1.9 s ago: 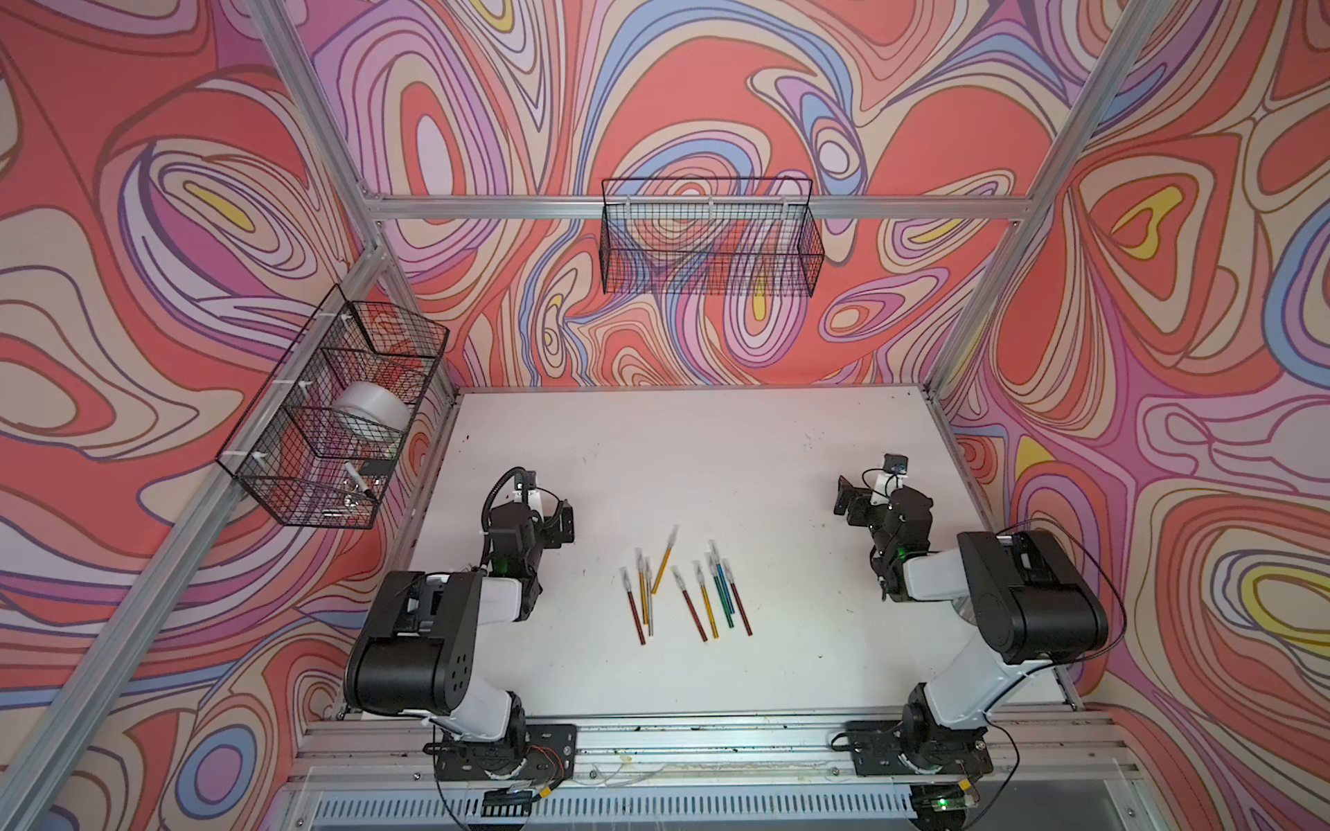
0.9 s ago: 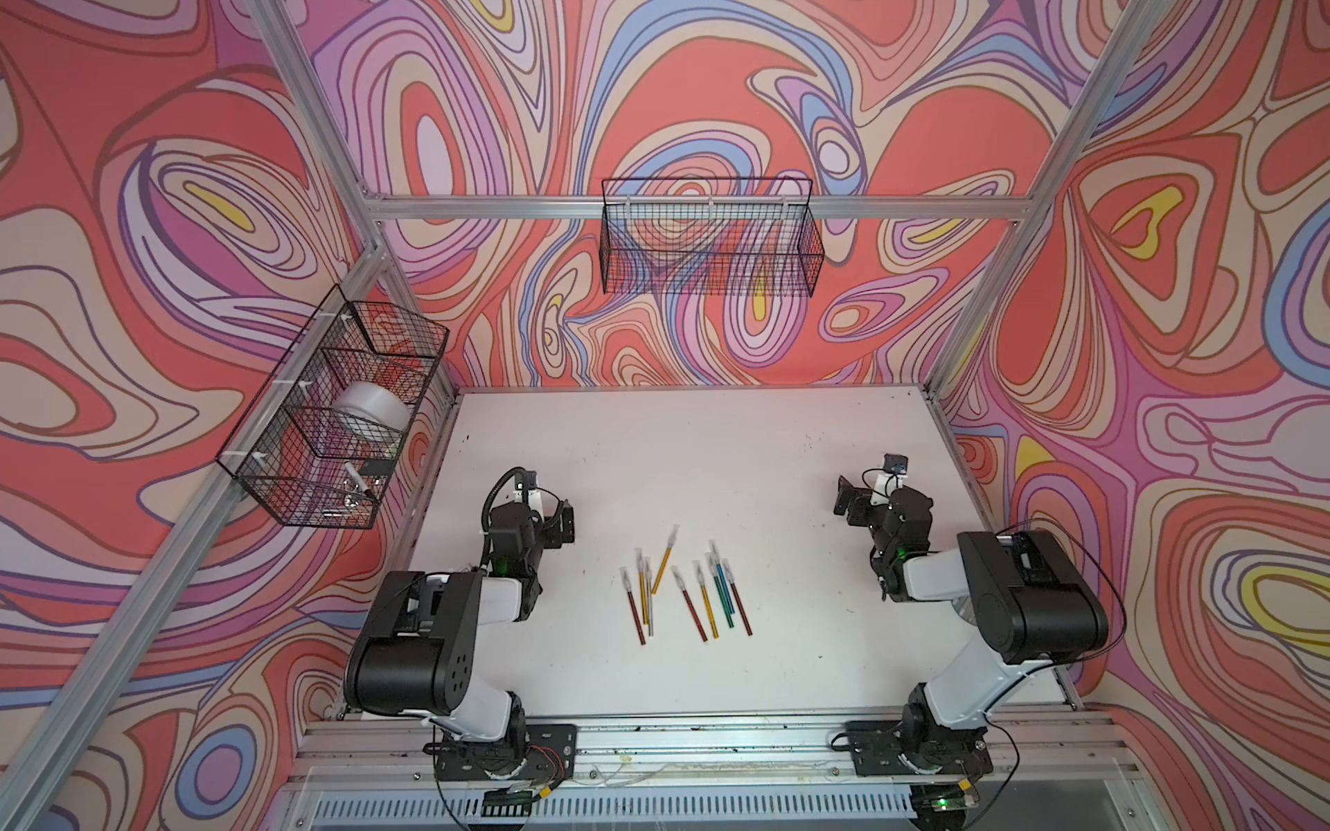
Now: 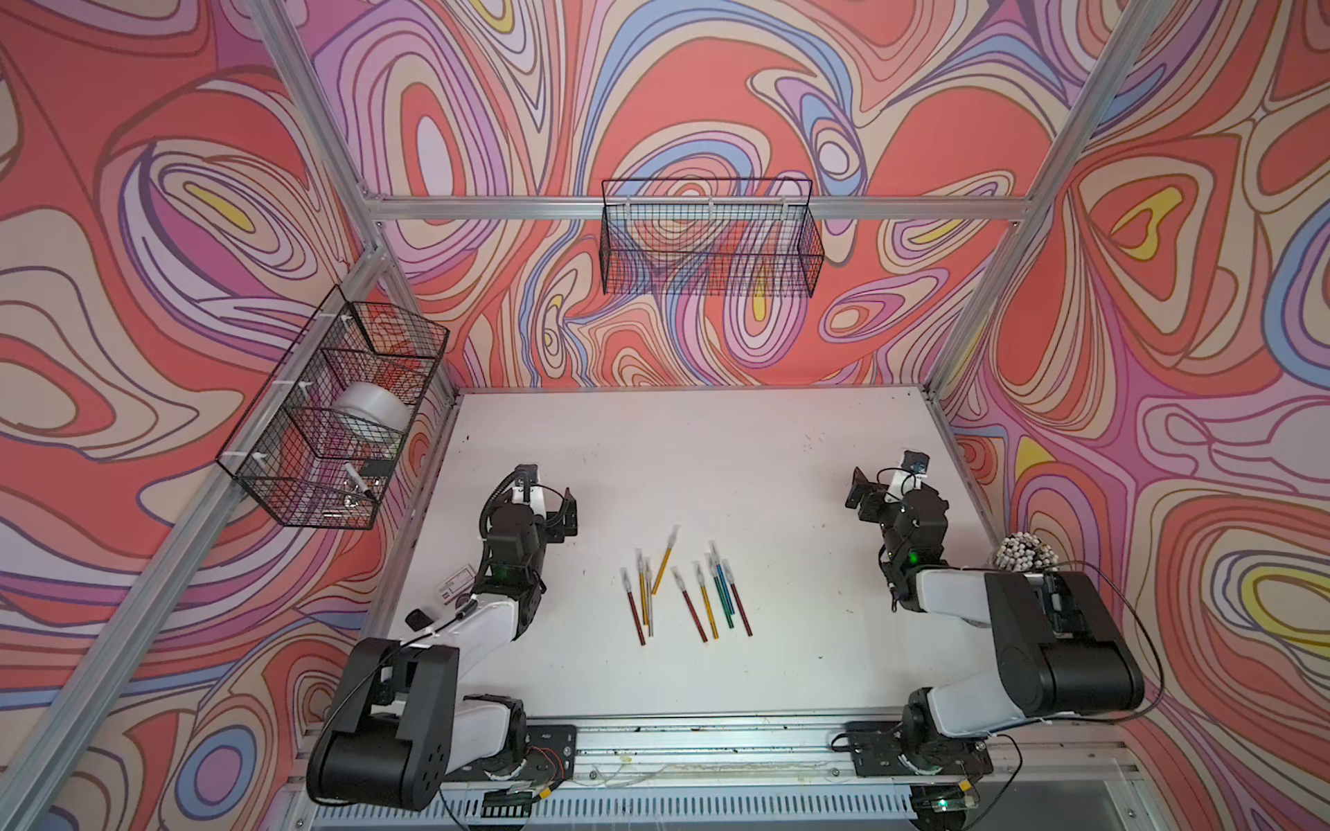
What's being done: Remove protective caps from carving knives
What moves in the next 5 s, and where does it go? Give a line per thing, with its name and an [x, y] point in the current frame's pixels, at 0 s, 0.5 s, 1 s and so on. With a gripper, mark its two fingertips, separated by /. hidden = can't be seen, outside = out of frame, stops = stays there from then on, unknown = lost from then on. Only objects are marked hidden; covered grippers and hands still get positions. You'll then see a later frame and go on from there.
robot's left gripper: [516, 489]/[567, 489] [528, 477]/[580, 471] [557, 538]/[609, 531] [586, 590]/[623, 586] [600, 608]/[624, 601] [620, 612]/[634, 608] [626, 616]/[635, 614] [630, 618]/[638, 616] [630, 616]/[635, 615] [630, 615]/[632, 615] [639, 600]/[640, 600]
robot's right gripper: [856, 470]/[906, 478] [846, 442]/[896, 456] [808, 486]/[859, 495] [786, 521]/[833, 527] [770, 534]/[815, 539] [764, 536]/[810, 540] [764, 536]/[810, 541] [765, 542]/[810, 547] [766, 543]/[811, 548] [766, 543]/[811, 548] [750, 534]/[782, 545]

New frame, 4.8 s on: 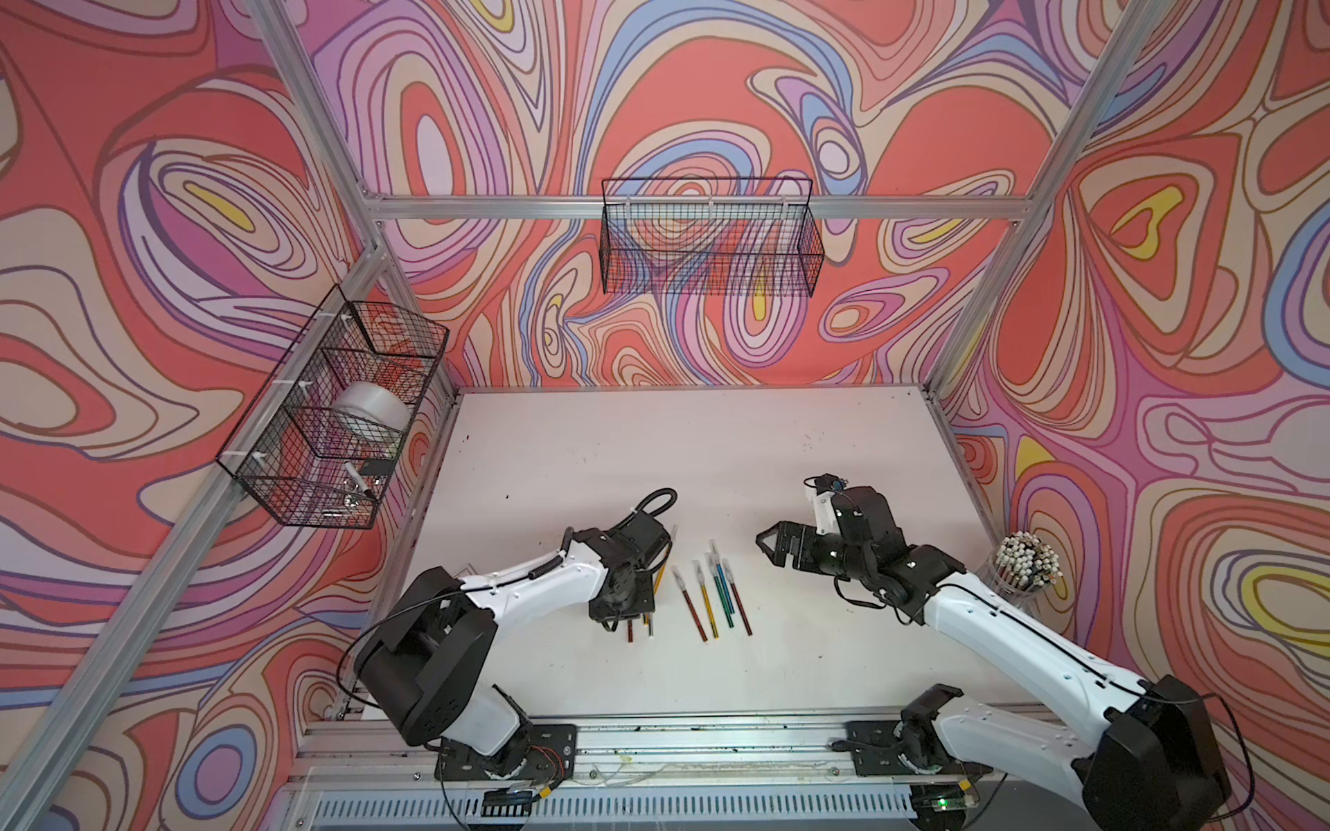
red carving knife: [630, 605] [667, 588] [696, 583] [712, 582] stops
clear protective cap: hidden hidden [711, 551] [718, 548] [722, 548] [723, 546] [723, 546] [723, 546] [724, 546] [726, 543] [734, 532]
robot's left gripper: [630, 610]/[631, 610] [670, 592]/[671, 592] [703, 592]/[704, 592] [713, 591]/[714, 591] stops
robot's right gripper: [757, 539]/[797, 547] [742, 532]/[763, 544] [734, 527]/[752, 539] [727, 526]/[740, 536] [725, 527]/[734, 534] [722, 533]/[730, 538] [719, 539]/[724, 543] [721, 542]/[724, 543] [721, 540]/[724, 541] stops

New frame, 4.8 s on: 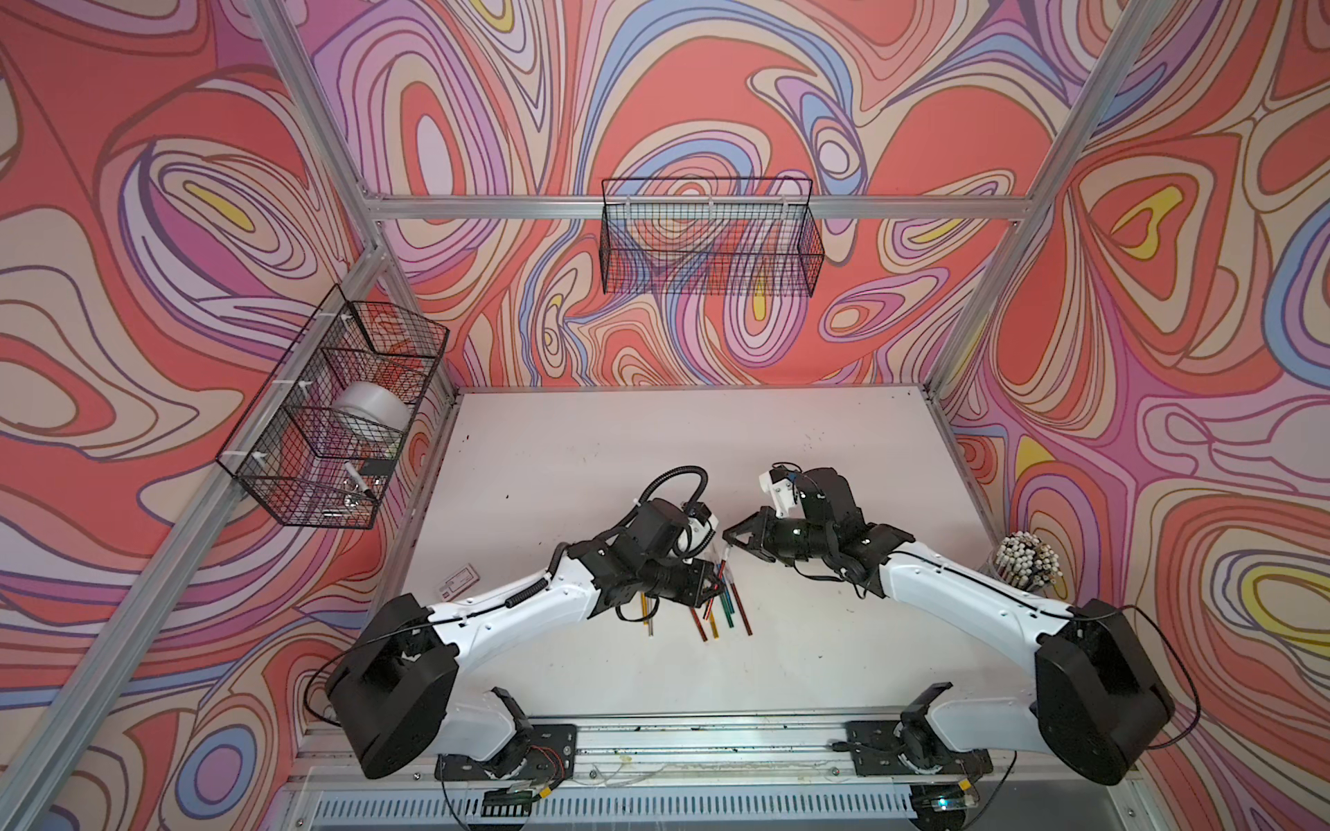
red carving knife: [715, 582] [716, 583] [714, 580] [712, 573] [709, 566] [706, 562] [706, 561] [705, 561] [698, 556] hidden hidden
clear protective cap: [727, 542] [744, 517] [771, 503] hidden hidden hidden hidden hidden [827, 532] stops
robot's left gripper: [721, 590]/[723, 590] [722, 589]/[723, 589] [717, 601]/[719, 601] [715, 592]/[716, 593] [711, 582]/[713, 582] [708, 580]/[710, 580] [708, 579]/[710, 580] [707, 579]/[709, 579] [701, 571]/[702, 572] [678, 564]/[680, 564] [646, 552]/[648, 552]
robot's right gripper: [725, 533]/[728, 535] [733, 518]/[736, 520] [758, 494]/[761, 496] [814, 504]/[818, 505] [830, 518]/[834, 519] [831, 523]/[835, 524] [830, 529]/[835, 529] [830, 526]/[834, 527] [825, 524]/[839, 526] [822, 508]/[841, 511] [798, 493]/[826, 497]

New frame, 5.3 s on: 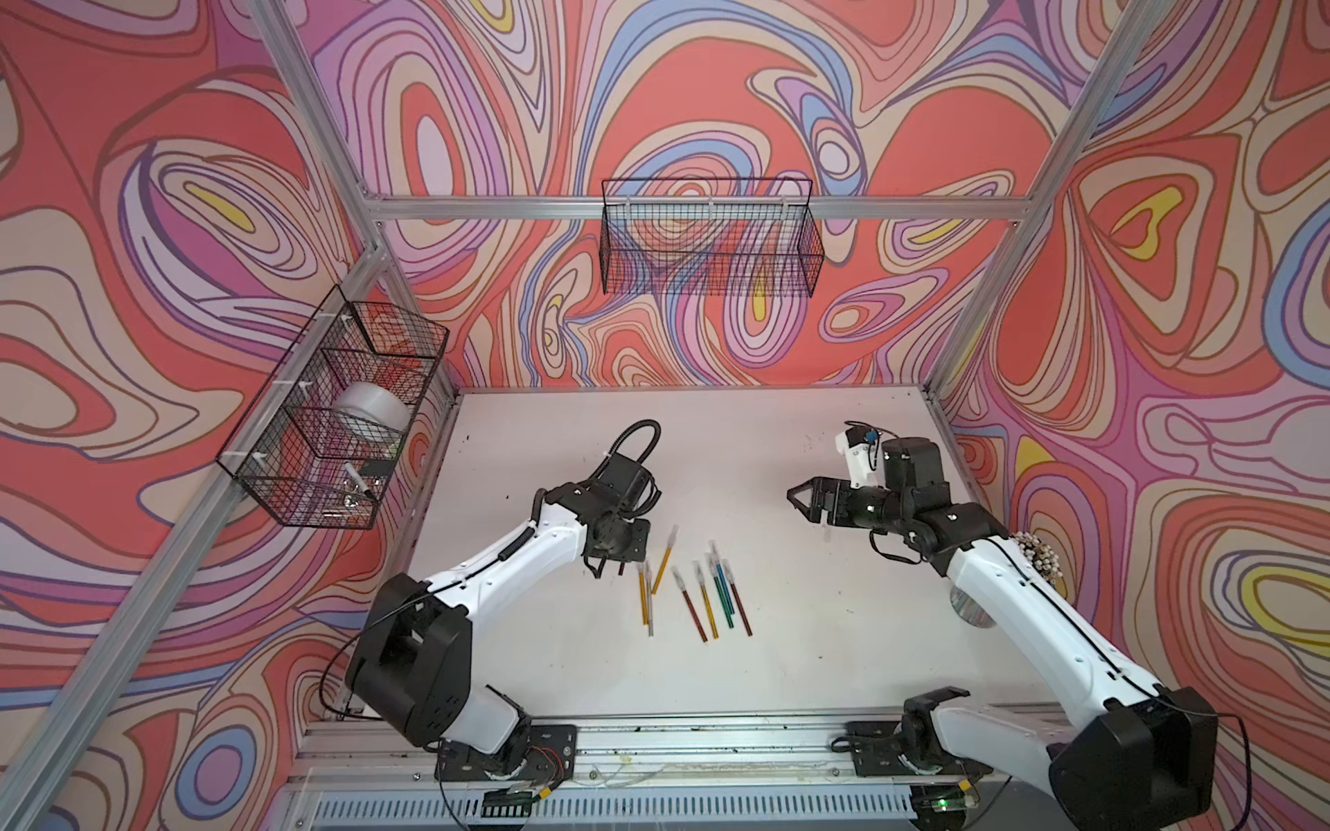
red carving knife: hidden [598, 528] [588, 528] [586, 530] stops
robot's left gripper: [628, 546]/[630, 546] [602, 536]/[604, 536] [591, 537]/[593, 538] [588, 539]/[590, 539] [587, 544]/[593, 544] [580, 539]/[590, 539] [565, 541]/[579, 539] [566, 546]/[577, 545] [573, 543]/[577, 543] stops

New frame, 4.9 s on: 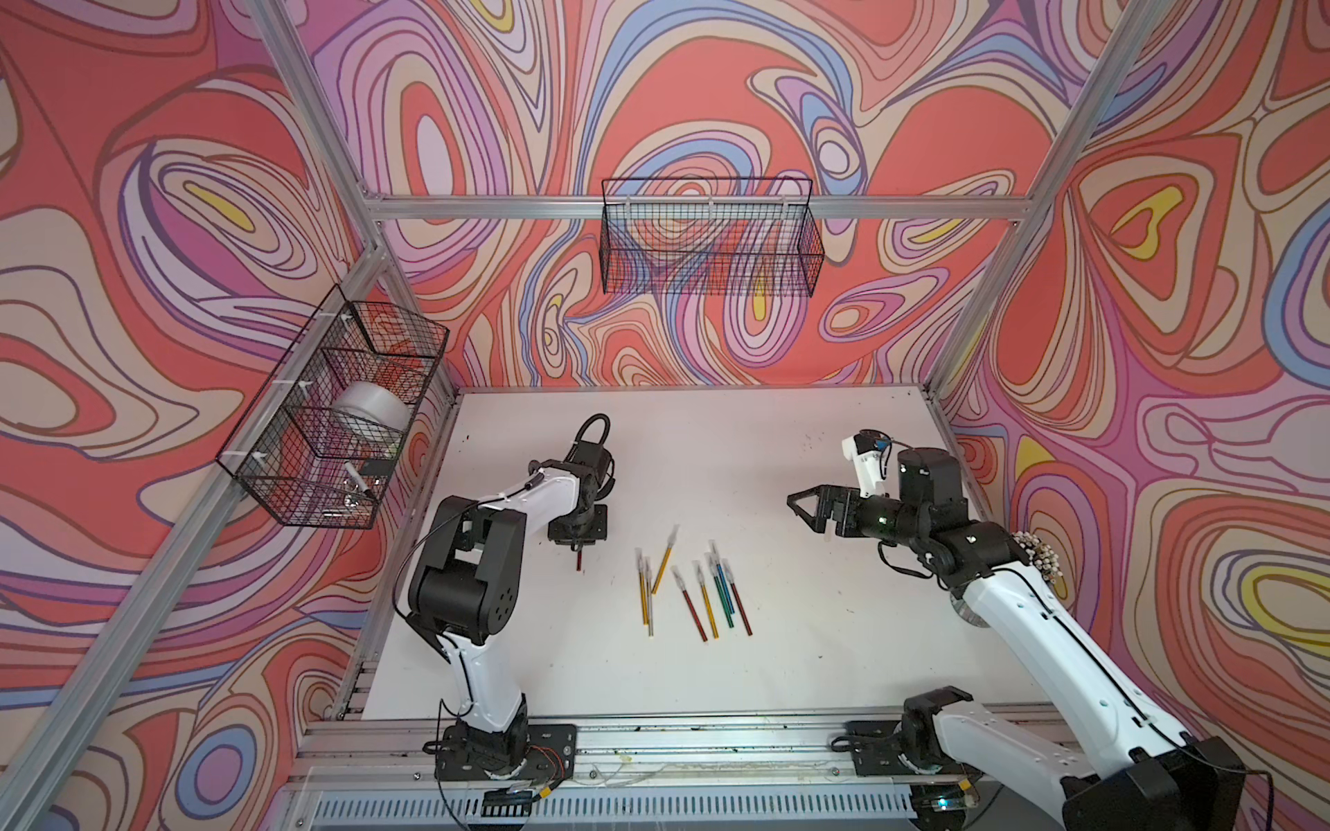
yellow carving knife: [642, 590] [642, 590] [642, 590] [642, 590] [642, 590] [642, 590] [640, 589] [638, 588] [650, 577] [687, 561] [719, 562]
clear protective cap: [638, 557] [638, 557] [638, 557] hidden hidden hidden hidden hidden hidden [705, 526] [728, 529]
robot's left gripper: [579, 540]/[586, 540] [583, 544]/[594, 544] [598, 556]/[610, 555] [625, 594]/[638, 592] [635, 594]/[647, 592] [637, 599]/[647, 598] [636, 600]/[643, 599] [635, 599]/[639, 599] [640, 595]/[641, 595] [693, 572]/[694, 572] [723, 577]/[724, 577]
robot's right gripper: [789, 500]/[826, 502] [789, 500]/[826, 503] [789, 503]/[826, 506] [786, 504]/[823, 508] [785, 504]/[821, 508] [785, 504]/[821, 508] [785, 504]/[821, 508] [785, 504]/[821, 508] [783, 497]/[816, 505] [771, 493]/[788, 506] [736, 507]/[751, 516]

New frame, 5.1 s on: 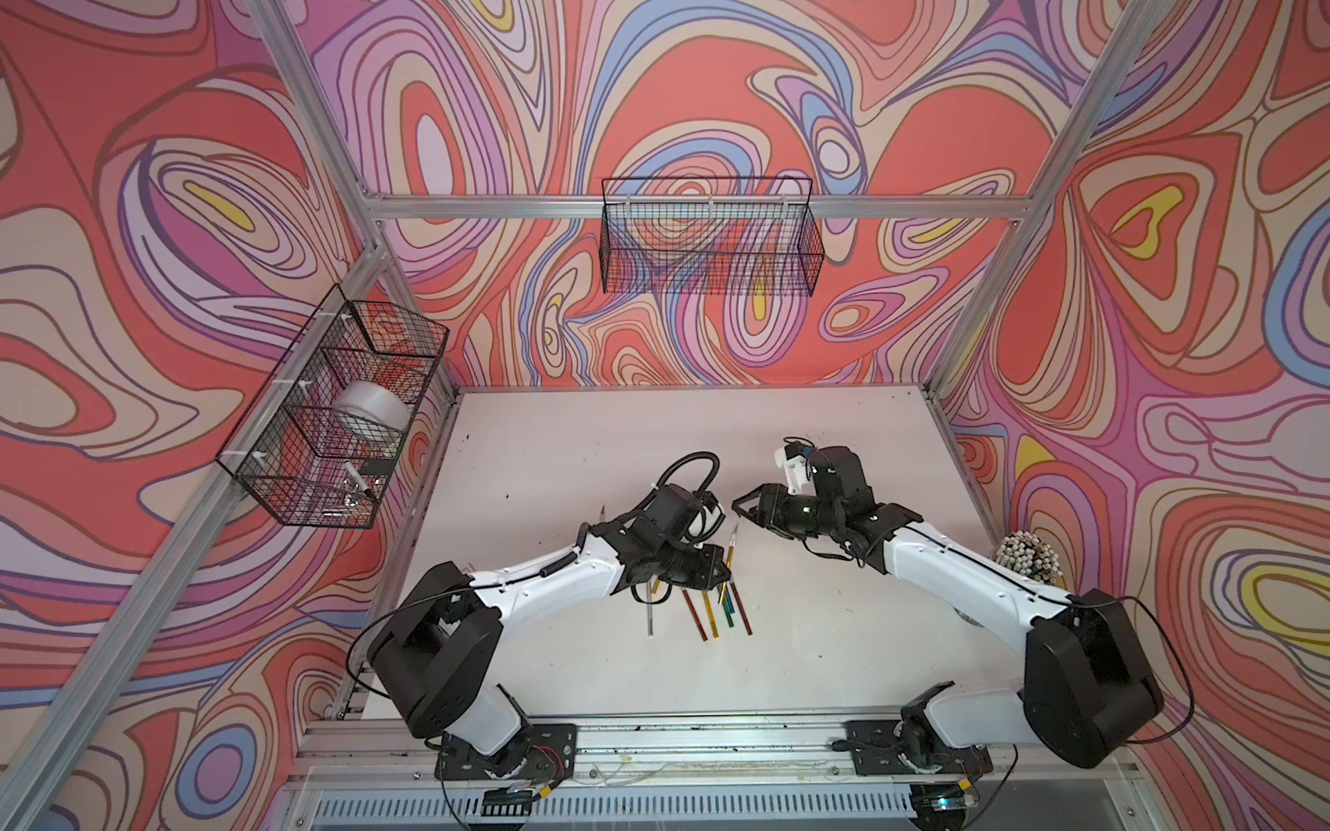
clear protective cap: [734, 530] [738, 530] [739, 530] [739, 530] [740, 529] [742, 524] [745, 518] [748, 509] [762, 486] [784, 492] hidden
robot's right gripper: [733, 505]/[749, 513] [734, 516]/[749, 522] [735, 518]/[744, 521] [736, 518]/[741, 520] [737, 516]/[742, 518] [739, 510]/[745, 512] [740, 506]/[746, 508] [743, 504]/[749, 506] [755, 477]/[760, 479] [794, 493]/[800, 495] [834, 516]/[840, 518]

